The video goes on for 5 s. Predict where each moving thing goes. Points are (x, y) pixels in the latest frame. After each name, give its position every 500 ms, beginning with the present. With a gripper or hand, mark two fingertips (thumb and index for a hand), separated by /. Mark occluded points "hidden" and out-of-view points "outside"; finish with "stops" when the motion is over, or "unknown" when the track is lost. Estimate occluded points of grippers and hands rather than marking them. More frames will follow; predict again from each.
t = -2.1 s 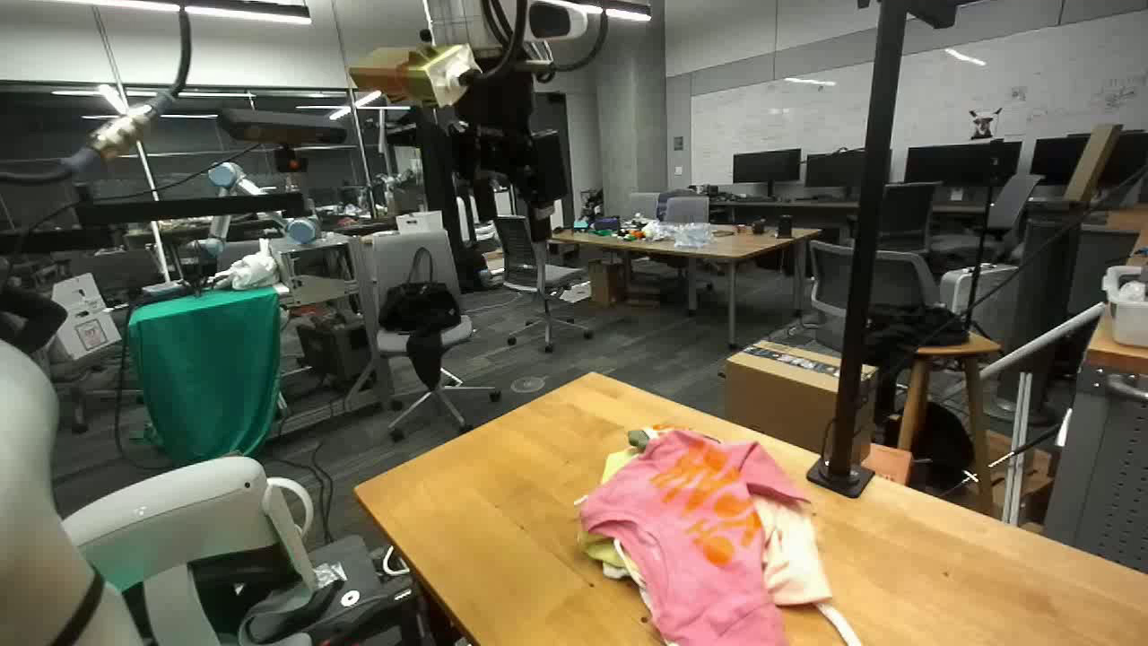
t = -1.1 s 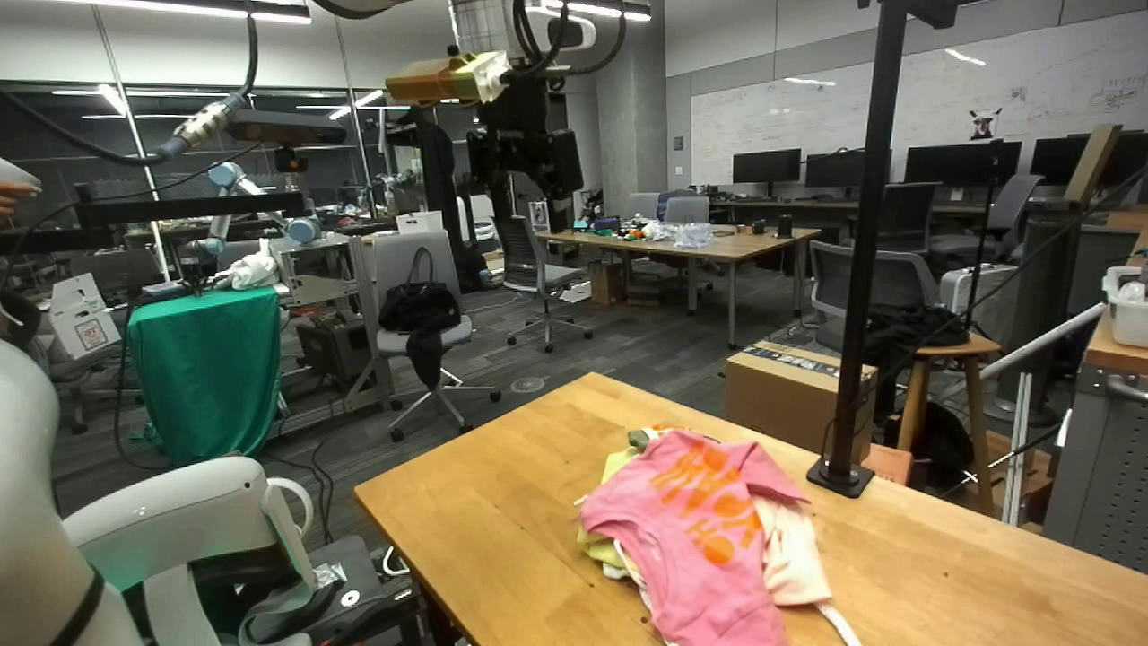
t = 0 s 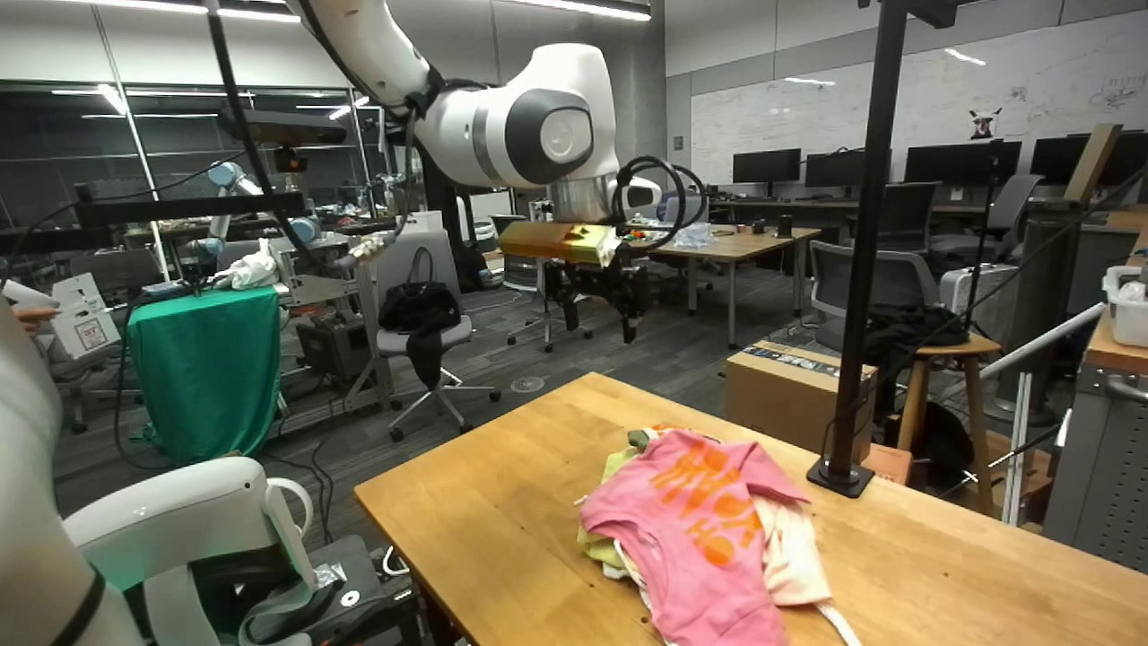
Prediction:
pink shirt with orange lettering: (696, 535) (696, 535) (696, 535) (696, 535) (696, 535) (696, 535) (698, 538) (711, 534) (747, 510) (801, 478) (882, 461)
peach printed shirt: (743, 535) (743, 535) (743, 535) (743, 535) (743, 535) (743, 535) (744, 536) (745, 530) (747, 511) (772, 490) (832, 489)
red plush toy with green leaves: (691, 481) (691, 481) (691, 481) (691, 481) (691, 481) (691, 481) (691, 484) (692, 486) hidden hidden (754, 539)
human hand: (27, 305)/(57, 312) (43, 328)/(66, 336) outside outside outside outside outside outside outside outside outside
gripper: (630, 339)/(576, 329) (664, 386)/(610, 373) (697, 419)/(641, 408) (706, 441)/(652, 428) (715, 457)/(660, 444) (731, 464)/(676, 451) (712, 474)/(685, 467) (713, 467)/(705, 466) (744, 437)/(736, 437) (800, 383)/(792, 384) (875, 331)/(865, 332)

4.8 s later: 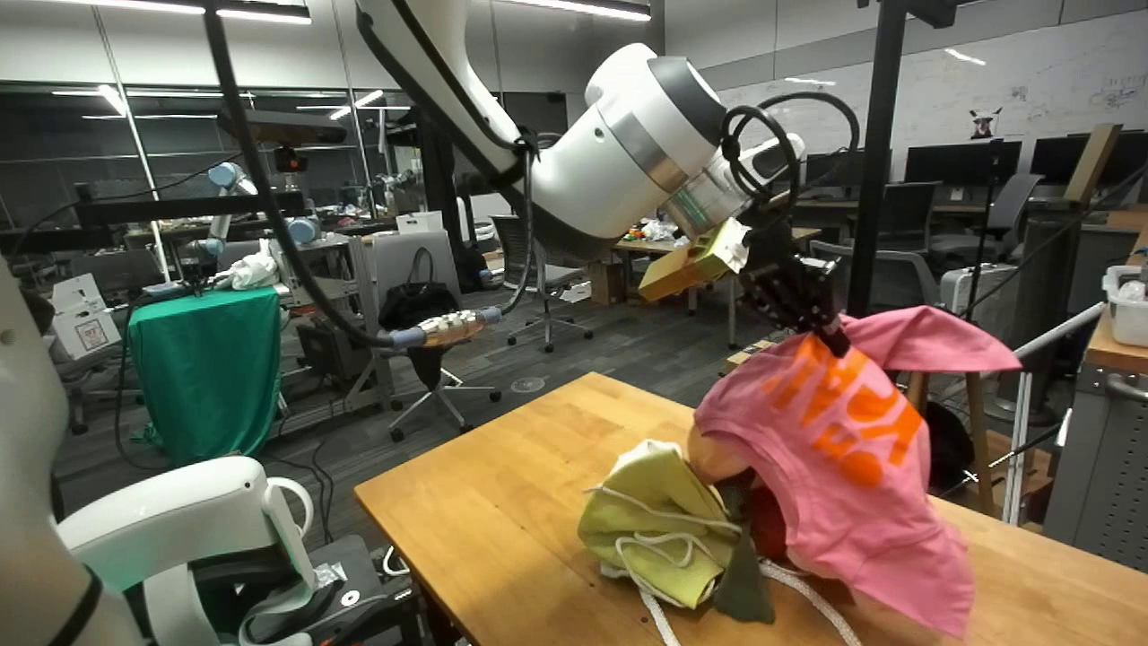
pink shirt with orange lettering: (847, 454) (935, 471) (1022, 488) (1054, 579) (1041, 626) (1081, 639) hidden hidden hidden hidden hidden
peach printed shirt: (802, 476) (878, 509) (954, 542) hidden hidden hidden hidden hidden hidden hidden hidden
gripper: (842, 349)/(833, 350) (928, 324)/(918, 326) (1046, 370)/(1032, 371) outside outside outside outside (1071, 587)/(967, 547) (936, 623)/(866, 556) outside/(914, 631) outside

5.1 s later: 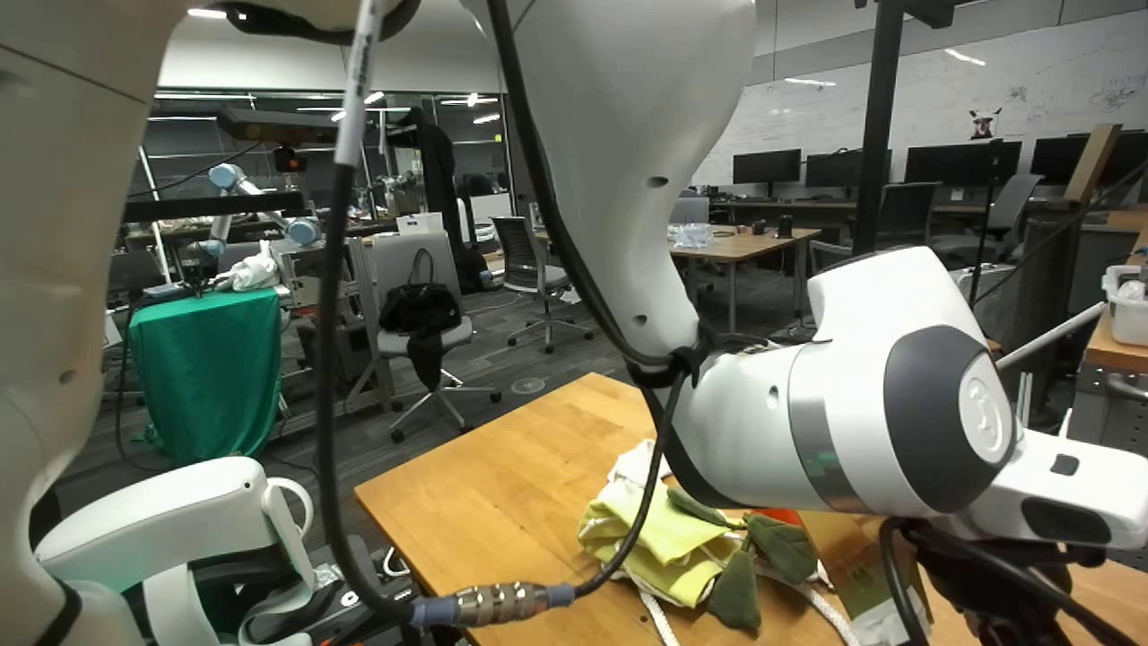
peach printed shirt: hidden hidden hidden hidden hidden hidden hidden (1030, 560) (1014, 592) (1004, 612) (1004, 612)
gripper: outside outside outside outside outside outside/(1046, 639) (1007, 509)/(1000, 504) (991, 458)/(985, 453) (1017, 491)/(1003, 477) (1034, 522)/(984, 469) (920, 505)/(867, 455)

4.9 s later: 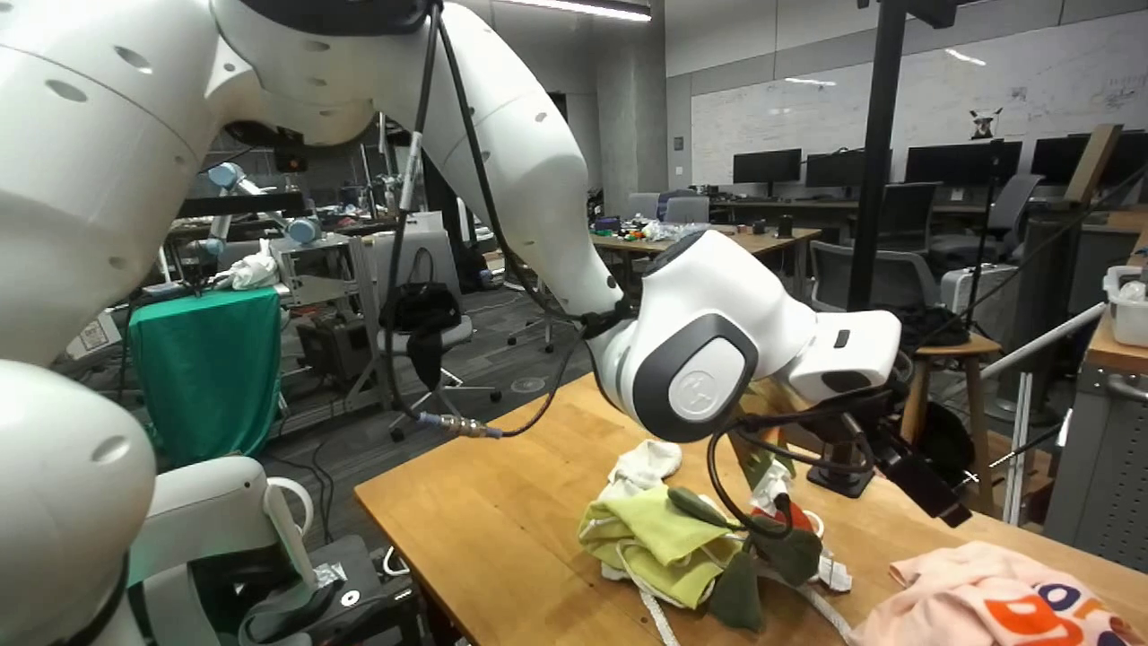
yellow-green cloth: (657, 544) (657, 544) (657, 544) (657, 544) (658, 545) (658, 548) (659, 549) (659, 536) (657, 515) (655, 493) (608, 427)
gripper: (962, 517)/(905, 462) (815, 490)/(766, 448) (699, 484)/(653, 451) (673, 501)/(624, 471) (679, 533)/(627, 503) (667, 543)/(616, 513) (647, 544)/(605, 518) (631, 537)/(618, 528) (630, 515)/(626, 513) (617, 435)/(613, 434) (573, 373)/(569, 371)

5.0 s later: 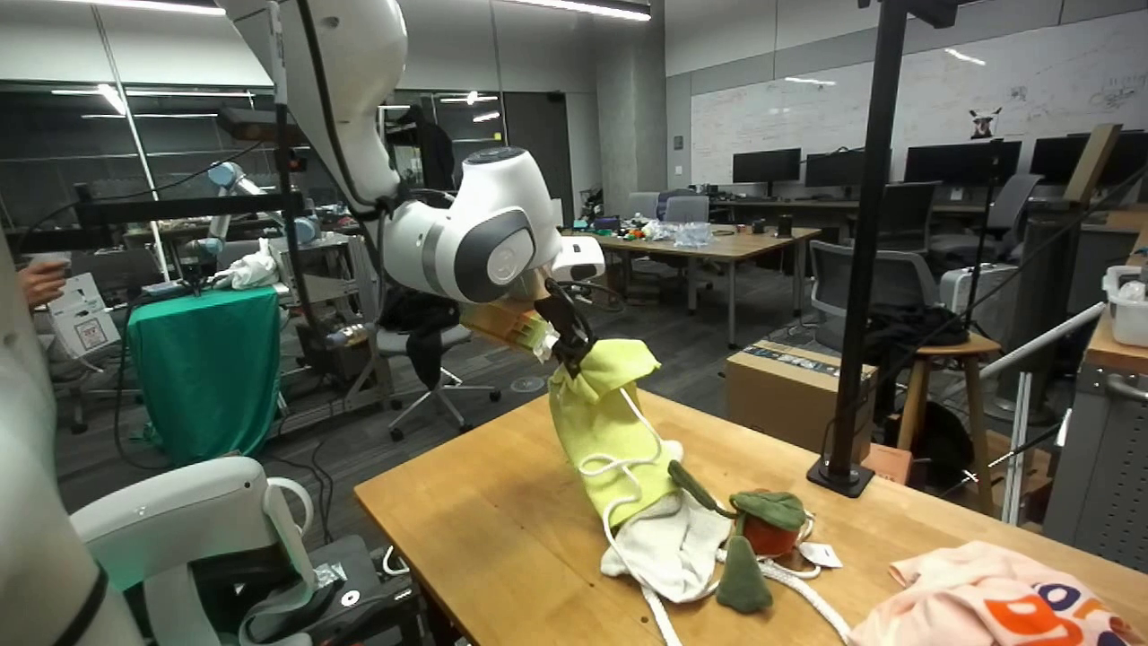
yellow-green cloth: (608, 427) (553, 388) (561, 375) (563, 381) (531, 382) (525, 365) (538, 353) (555, 358) (570, 390) (581, 401) (588, 406)
human hand: (47, 260)/(68, 266) (85, 259)/(105, 268) (126, 275)/(145, 282) (149, 247)/(169, 252) (183, 233)/(203, 239) (216, 229)/(235, 234) (249, 242)/(268, 248) (261, 266)/(281, 271) (249, 267)/(269, 274) outside outside
gripper: (573, 373)/(569, 371) (532, 342)/(528, 340) (540, 331)/(536, 329) (546, 343)/(542, 341) (512, 339)/(508, 338) (512, 319)/(509, 319) (528, 309)/(524, 309) (552, 320)/(548, 320) (580, 339)/(568, 339) (585, 328)/(552, 329) (587, 319)/(551, 314)

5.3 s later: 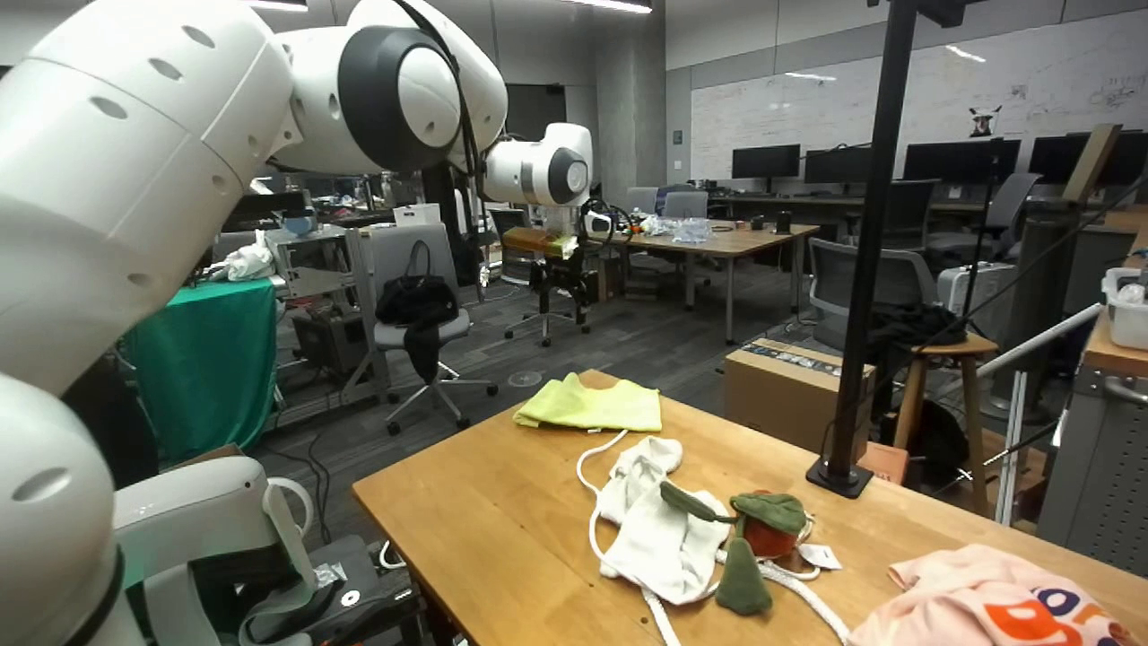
human hand: outside outside outside outside outside outside (95, 361)/(127, 364) (107, 373)/(140, 378) (108, 388)/(142, 394) (104, 394)/(137, 402) (100, 395)/(133, 404)
gripper: (581, 324)/(547, 314) (568, 353)/(533, 338) (561, 397)/(520, 379) (544, 462)/(496, 439) (554, 492)/(500, 470) (589, 487)/(533, 468) (612, 474)/(559, 458) (628, 469)/(576, 452) (652, 482)/(601, 467) (665, 500)/(613, 485) (663, 504)/(633, 496)

